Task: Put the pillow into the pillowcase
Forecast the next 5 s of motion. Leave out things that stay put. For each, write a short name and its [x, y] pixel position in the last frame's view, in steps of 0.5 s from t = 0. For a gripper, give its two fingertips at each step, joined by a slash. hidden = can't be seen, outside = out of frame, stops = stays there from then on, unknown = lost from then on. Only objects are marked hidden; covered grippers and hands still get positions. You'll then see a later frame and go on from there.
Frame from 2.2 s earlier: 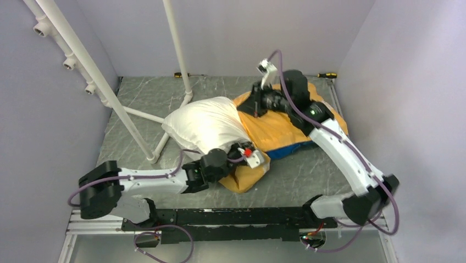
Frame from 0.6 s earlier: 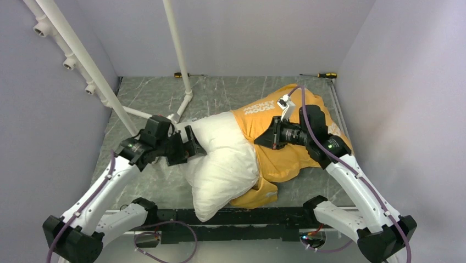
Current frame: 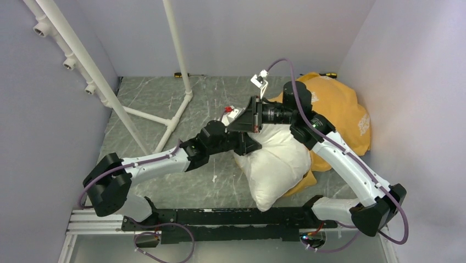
white pillow: [289, 144] [284, 141] [280, 139] [276, 138] [265, 132] [246, 123] [238, 121] [235, 115] [233, 114] [234, 120] [234, 129]
orange pillowcase: [325, 124] [323, 124] [321, 123] [318, 122] [291, 111] [241, 95] [228, 99] [226, 93] [236, 88] [244, 90] [250, 89]
robot's left gripper: [260, 144]/[260, 145] [252, 140]/[252, 140] [253, 142]/[254, 142] [254, 142]/[254, 143] [243, 141]/[243, 141] [246, 127]/[246, 127] [236, 126]/[236, 126] [239, 115]/[240, 115] [233, 111]/[234, 111] [198, 117]/[213, 119] [195, 133]/[214, 133]
robot's right gripper: [227, 127]/[227, 127] [258, 121]/[276, 120] [288, 125]/[307, 125] [301, 121]/[301, 121] [251, 111]/[251, 111] [222, 106]/[222, 106] [226, 113]/[227, 113] [232, 115]/[232, 115] [235, 118]/[235, 118] [245, 114]/[245, 114] [245, 117]/[245, 117]

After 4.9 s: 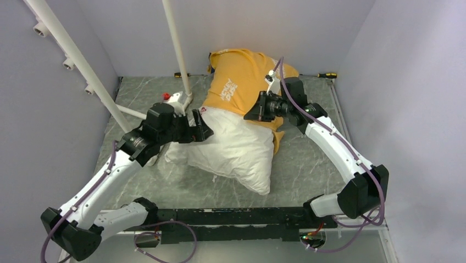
white pillow: [234, 129] [237, 128] [236, 126] [236, 121] [236, 119] [239, 114] [244, 108] [245, 110] [240, 124] stops
robot's left gripper: [193, 133]/[212, 132] [232, 132]/[250, 143] [251, 139]/[256, 143] [247, 131]/[247, 131] [241, 126]/[241, 126] [250, 116]/[250, 116] [267, 101]/[267, 101] [265, 105]/[266, 106] [240, 111]/[251, 116] [237, 119]/[246, 124] [235, 119]/[245, 124]
robot's right gripper: [244, 117]/[245, 117] [247, 113]/[247, 113] [250, 111]/[250, 111] [263, 106]/[279, 110] [272, 139]/[279, 141] [269, 138]/[269, 138] [270, 129]/[270, 129] [262, 133]/[262, 133] [273, 126]/[290, 130] [276, 139]/[293, 147] [288, 128]/[305, 137]

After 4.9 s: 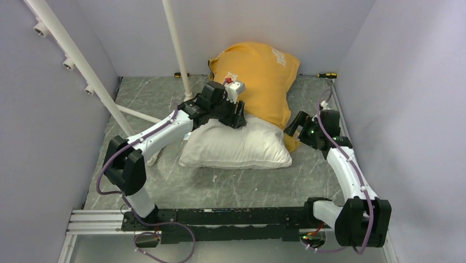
white pillow: [240, 126] [240, 126] [240, 126] [240, 124] [240, 121] [239, 119] [239, 116] [244, 108] [244, 106] [245, 104] [242, 101]
robot's left gripper: [235, 118]/[245, 123] [235, 119]/[245, 124] [232, 118]/[245, 125] [266, 141]/[278, 159] [264, 147]/[264, 147] [254, 144]/[254, 144] [252, 128]/[252, 128] [260, 107]/[260, 107] [251, 86]/[251, 86] [265, 95]/[265, 95] [263, 90]/[263, 90]
robot's right gripper: [286, 130]/[302, 139] [283, 123]/[296, 131] [280, 143]/[284, 146] [280, 145]/[280, 145] [280, 140]/[284, 145] [281, 137]/[289, 145] [279, 138]/[279, 139] [282, 129]/[282, 129] [271, 114]/[271, 114] [271, 108]/[271, 109] [269, 105]/[269, 105]

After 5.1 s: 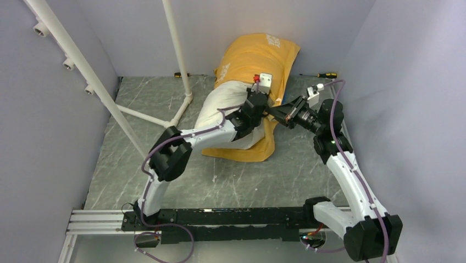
white pillow: [242, 100] [244, 105] [260, 112] [261, 124] [259, 131] [265, 133] [275, 131] [276, 127] [278, 122] [277, 121] [271, 121]
orange pillowcase: [257, 84] [280, 96] [308, 117] [311, 126] [311, 129] [312, 132] [315, 131] [316, 131] [318, 129] [319, 129] [314, 128]
robot's left gripper: [259, 90]/[259, 90] [255, 90]/[255, 90] [265, 107]/[266, 107] [232, 130]/[250, 143] [192, 149]/[212, 145] [214, 135]/[220, 131] [230, 122]/[230, 122] [212, 121]/[224, 116] [214, 155]/[224, 146] [245, 158]/[248, 154] [236, 134]/[236, 134]
robot's right gripper: [265, 109]/[266, 109] [253, 128]/[253, 128] [248, 147]/[248, 147] [250, 173]/[256, 174] [274, 159]/[293, 162] [249, 142]/[268, 139] [220, 141]/[240, 131] [239, 128]/[239, 128] [254, 117]/[255, 117] [256, 113]/[257, 113] [251, 121]/[252, 121]

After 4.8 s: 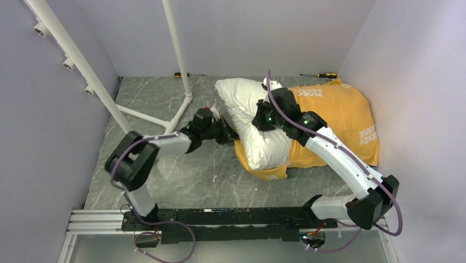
white pillow: [275, 124] [263, 115] [261, 111] [263, 109] [264, 109] [265, 108] [266, 107] [268, 105] [270, 101] stops
orange pillowcase: [320, 129] [303, 125] [300, 126] [302, 128] [303, 128] [304, 128] [301, 128] [303, 131] [305, 131] stops
robot's left gripper: [241, 138]/[241, 138] [222, 128]/[222, 128] [203, 53]/[203, 53] [196, 126]/[210, 116] [225, 156]/[234, 146] [243, 150]/[243, 150] [227, 129]/[227, 129] [208, 74]/[208, 74] [204, 121]/[220, 116] [249, 159]/[269, 168] [273, 161]/[279, 163]
robot's right gripper: [255, 121]/[255, 121] [239, 114]/[240, 114] [239, 100]/[239, 100] [243, 98]/[243, 98] [242, 97]/[242, 97] [242, 96]/[242, 96] [243, 93]/[243, 93] [240, 92]/[241, 92] [247, 80]/[248, 80] [244, 80]/[244, 80] [243, 81]/[243, 81]

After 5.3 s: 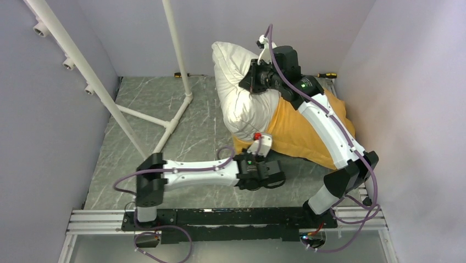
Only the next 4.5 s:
white pillow: [269, 101] [243, 118] [243, 125] [244, 131] [245, 131] [246, 126] [251, 122] [261, 119] stops
orange pillowcase: [307, 128] [284, 120] [285, 125] [285, 131] [285, 132] [285, 129] [293, 126] [308, 124] stops
robot's left gripper: [246, 160]/[246, 160] [211, 156]/[211, 156] [206, 151]/[225, 163] [188, 135]/[209, 135] [214, 137]/[215, 137] [232, 125]/[232, 125] [251, 115]/[251, 115] [249, 119]/[249, 119] [248, 122]/[248, 122] [247, 123]/[247, 123]
robot's right gripper: [242, 84]/[242, 83] [231, 93]/[247, 88] [238, 111]/[249, 109] [238, 126]/[246, 124] [239, 121]/[239, 121] [230, 113]/[230, 113] [233, 107]/[233, 107] [234, 110]/[252, 108] [277, 138]/[294, 138] [268, 144]/[277, 144]

